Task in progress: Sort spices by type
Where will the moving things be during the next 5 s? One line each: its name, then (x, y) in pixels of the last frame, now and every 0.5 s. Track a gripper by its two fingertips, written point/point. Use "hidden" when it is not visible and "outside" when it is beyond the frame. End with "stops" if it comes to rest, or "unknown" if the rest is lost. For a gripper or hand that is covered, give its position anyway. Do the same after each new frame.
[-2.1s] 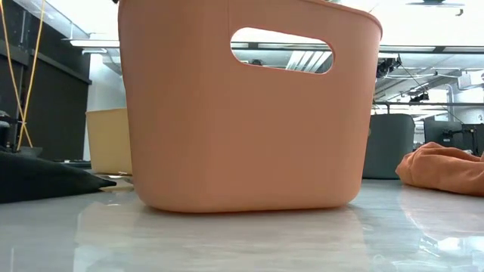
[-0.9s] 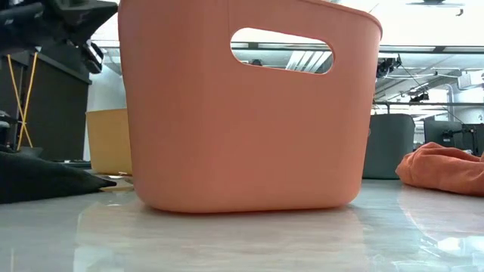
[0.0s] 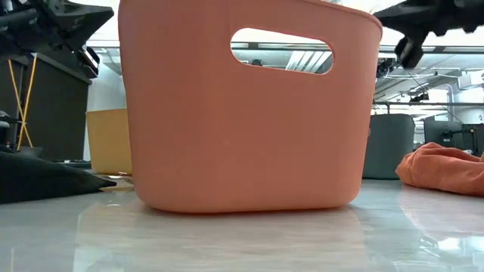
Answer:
left gripper: (113, 9)/(113, 14) (113, 9)/(113, 14) (113, 9)/(113, 14) (112, 10)/(113, 15) (113, 14)/(114, 20) (118, 25)/(119, 31) (124, 36)/(124, 42) (125, 45)/(125, 50) (119, 48)/(119, 53) (113, 52)/(113, 56) (115, 56)/(116, 60)
right gripper: (372, 14)/(372, 19) (380, 71)/(380, 75) (382, 75)/(382, 79) (384, 56)/(384, 60) (383, 53)/(383, 58) (383, 56)/(383, 60) (383, 59)/(383, 63) stops

